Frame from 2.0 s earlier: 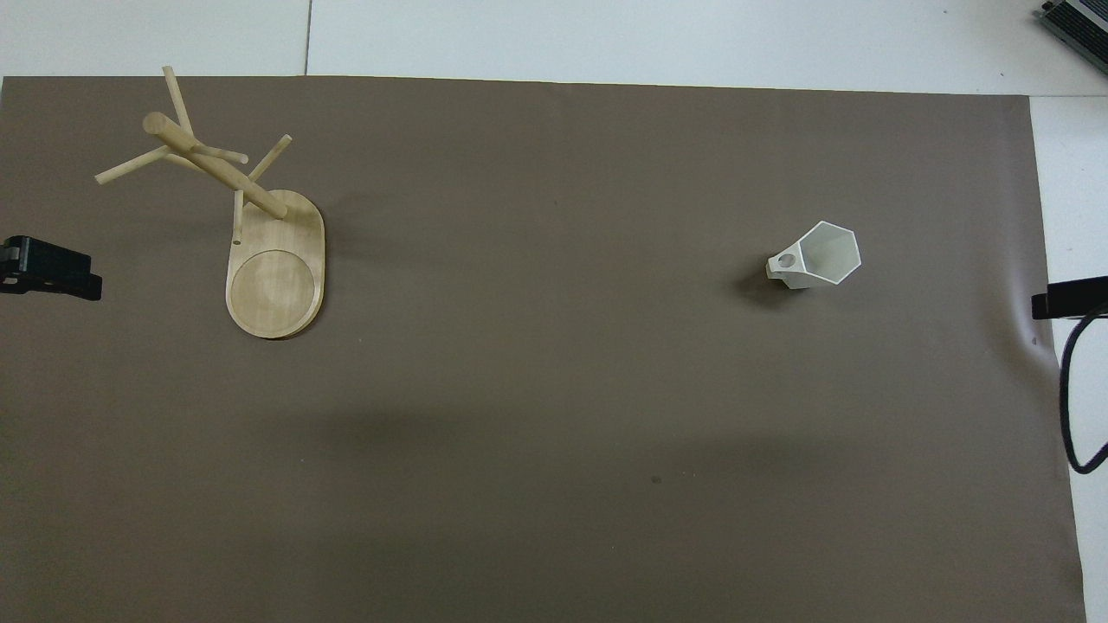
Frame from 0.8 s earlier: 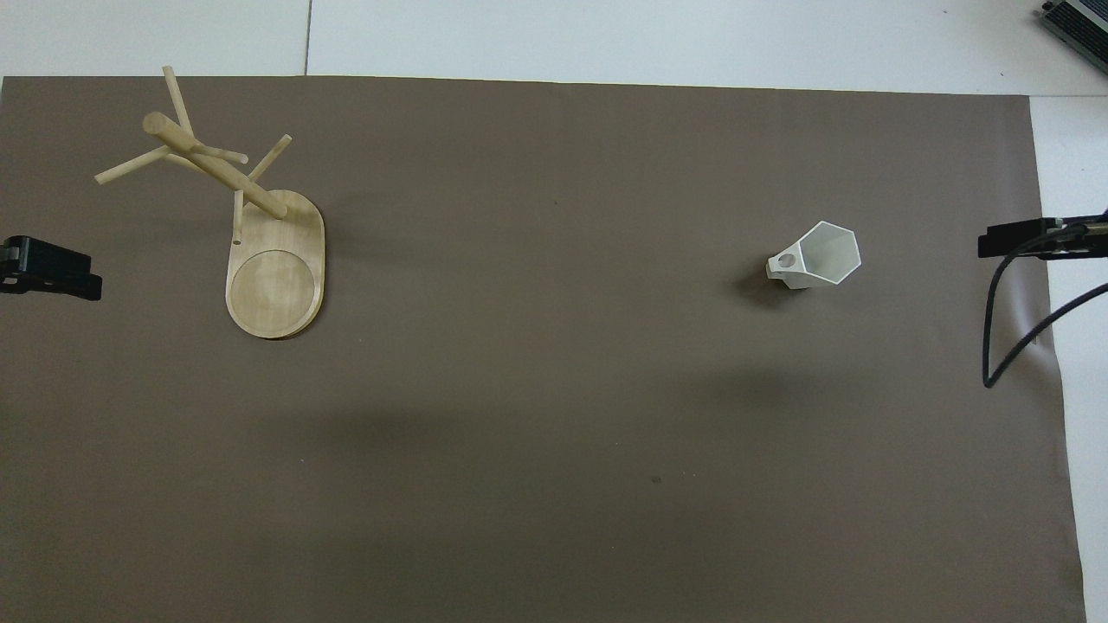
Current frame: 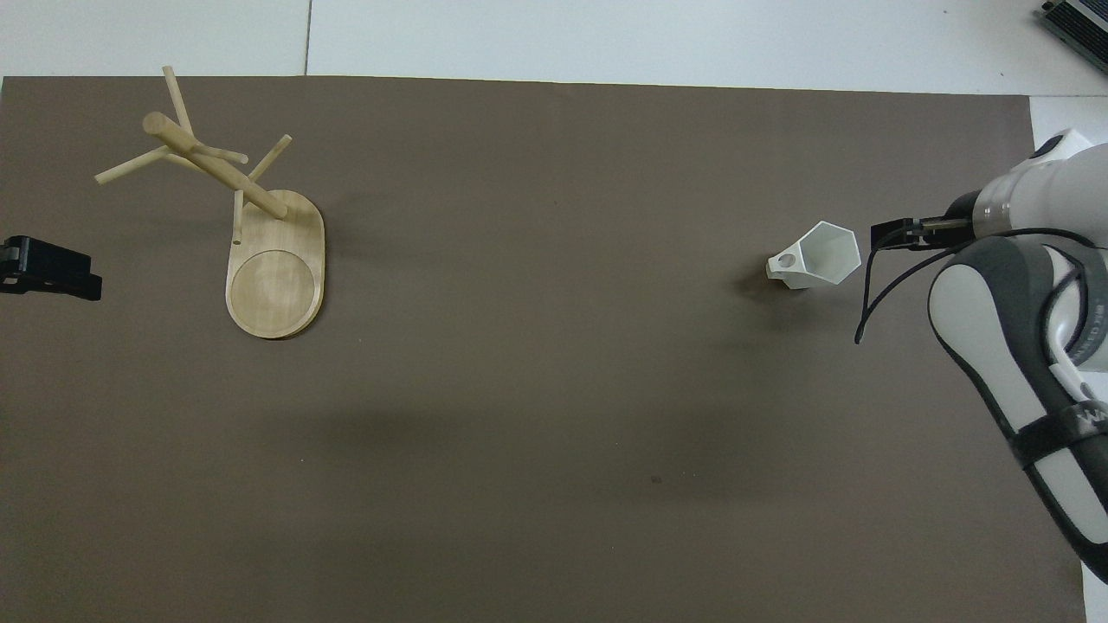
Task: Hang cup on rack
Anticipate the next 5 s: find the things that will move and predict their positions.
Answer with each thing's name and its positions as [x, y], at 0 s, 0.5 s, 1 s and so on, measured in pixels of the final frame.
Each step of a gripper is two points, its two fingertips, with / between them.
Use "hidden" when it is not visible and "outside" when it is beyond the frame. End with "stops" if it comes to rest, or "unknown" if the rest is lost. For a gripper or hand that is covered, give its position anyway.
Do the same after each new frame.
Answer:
white hexagonal cup: [815, 256] [815, 256] [816, 256] [821, 255] [823, 253] [812, 248] [766, 216] [680, 206] [562, 211] [503, 223] [480, 222]
robot's right gripper: [940, 242]/[872, 243] [905, 256]/[842, 255] [893, 263]/[840, 261] [870, 261]/[856, 260] [863, 258]/[857, 257] [855, 255]/[849, 254] [821, 220]/[816, 219] [738, 218]/[733, 217] [606, 230]/[600, 228] [561, 237]/[555, 236] [537, 236]/[532, 234]

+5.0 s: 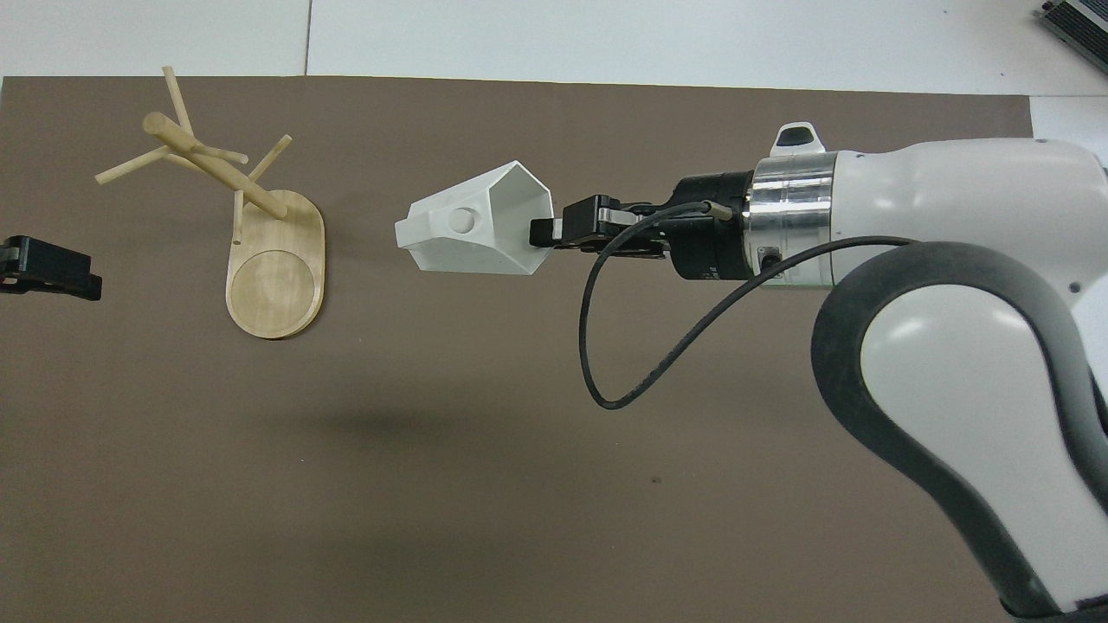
white hexagonal cup: [480, 222] [443, 216] [436, 216] [415, 216] [396, 219] stops
robot's left gripper: [88, 287]/outside [88, 287]/outside [80, 284]/outside [94, 284]/outside [128, 276]/[53, 229] [161, 281]/[108, 213] [202, 274]/[167, 194] [244, 269]/[222, 182] [334, 273]/[316, 184] [365, 268]/[344, 177] [377, 277]/[357, 186]
robot's right gripper: [536, 236]/[532, 234] [501, 232]/[496, 230] [492, 234]/[488, 232] [472, 232]/[467, 231] [449, 237]/[444, 235] stops

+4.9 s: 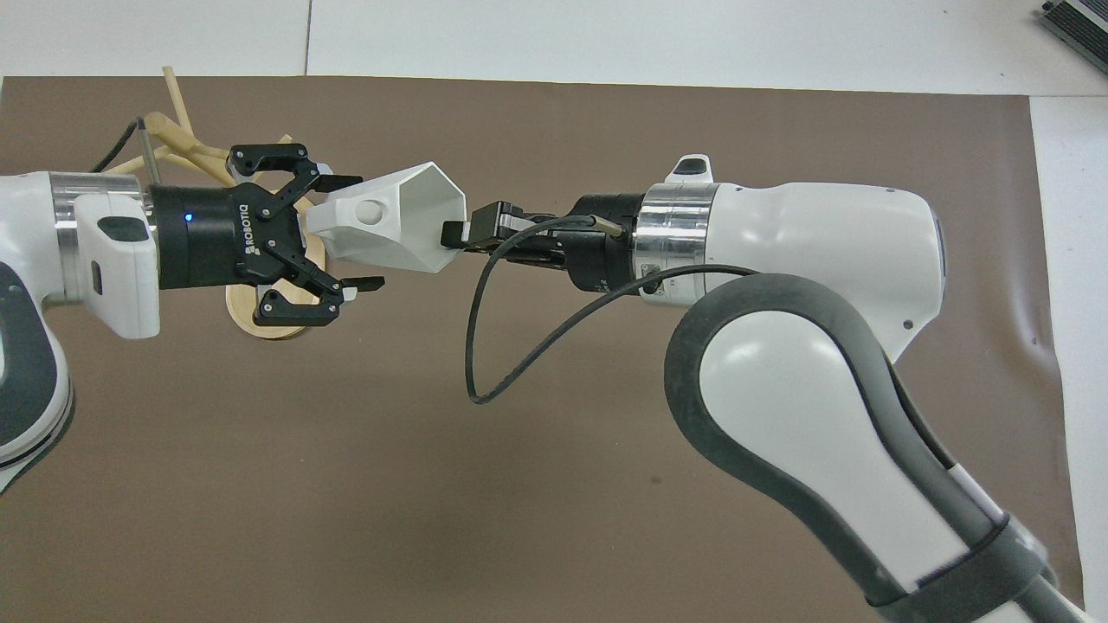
white hexagonal cup: [391, 220] [391, 220] [392, 217] [380, 214] [349, 209] [317, 205] [298, 200] [289, 193] [289, 185] [282, 169] [262, 159]
robot's left gripper: [377, 277]/[357, 186] [378, 275]/[358, 184] [379, 268]/[364, 198] [369, 264]/[353, 195] [351, 256]/[332, 189] [312, 254]/[283, 199] [307, 251]/[264, 210] [301, 238]/[254, 208] [307, 229]/[259, 206] [303, 208]/[255, 189] [281, 192]/[233, 177]
robot's right gripper: [449, 237]/[444, 235] [449, 237]/[444, 235] [453, 232]/[449, 231] [461, 239]/[437, 228] [487, 248]/[429, 222] [524, 244]/[463, 229] [694, 240]/[635, 255] [825, 245]/[759, 277] [942, 248]/[868, 275] [1063, 259]/[980, 274] [1092, 298]/[1004, 297]

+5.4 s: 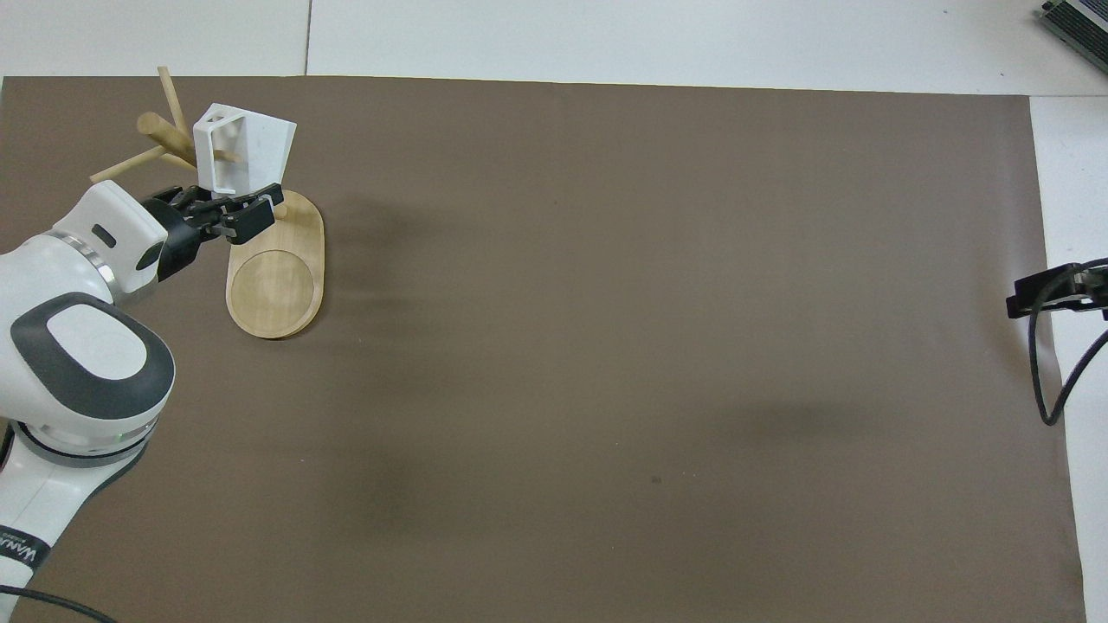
robot's left gripper: [272, 188]/[226, 182] [274, 189]/[233, 193] [272, 190]/[236, 201] [275, 194]/[225, 206] [230, 218]/[172, 217] [124, 275]/[43, 268] [111, 298]/[17, 289] [101, 293]/[1, 279] [78, 279]/outside [60, 296]/outside [44, 297]/outside

